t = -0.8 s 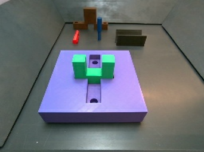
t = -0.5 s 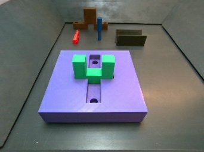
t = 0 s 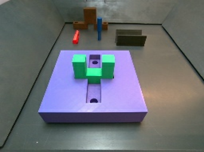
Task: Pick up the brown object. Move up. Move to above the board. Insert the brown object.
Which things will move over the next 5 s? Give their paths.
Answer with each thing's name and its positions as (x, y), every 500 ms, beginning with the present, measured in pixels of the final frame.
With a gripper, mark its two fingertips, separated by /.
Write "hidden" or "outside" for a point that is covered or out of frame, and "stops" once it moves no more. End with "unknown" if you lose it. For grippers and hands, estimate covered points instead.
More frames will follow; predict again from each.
brown T-shaped block with two holes: (91, 20) (91, 20) (91, 20) (91, 20) (90, 19) (90, 19) (90, 19) (89, 18) (89, 9) hidden hidden
gripper: (105, 2)/(86, 1) (101, 8)/(84, 6) (100, 10)/(83, 8) (99, 11)/(82, 10) (98, 15)/(82, 14) (94, 15)/(86, 14) (93, 14)/(86, 13) (93, 14)/(85, 13) (92, 2)/(85, 2) outside outside

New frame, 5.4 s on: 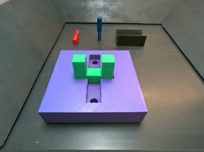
brown T-shaped block with two holes: hidden hidden hidden (95, 1) (94, 8) (94, 22) (94, 34) (94, 40) (94, 45) (94, 52) (94, 60)
gripper: outside outside outside outside outside (98, 6)/(88, 1) (94, 22)/(91, 16) (92, 27)/(94, 20) (97, 33)/(98, 25) (95, 38)/(96, 31) (94, 45)/(95, 37)

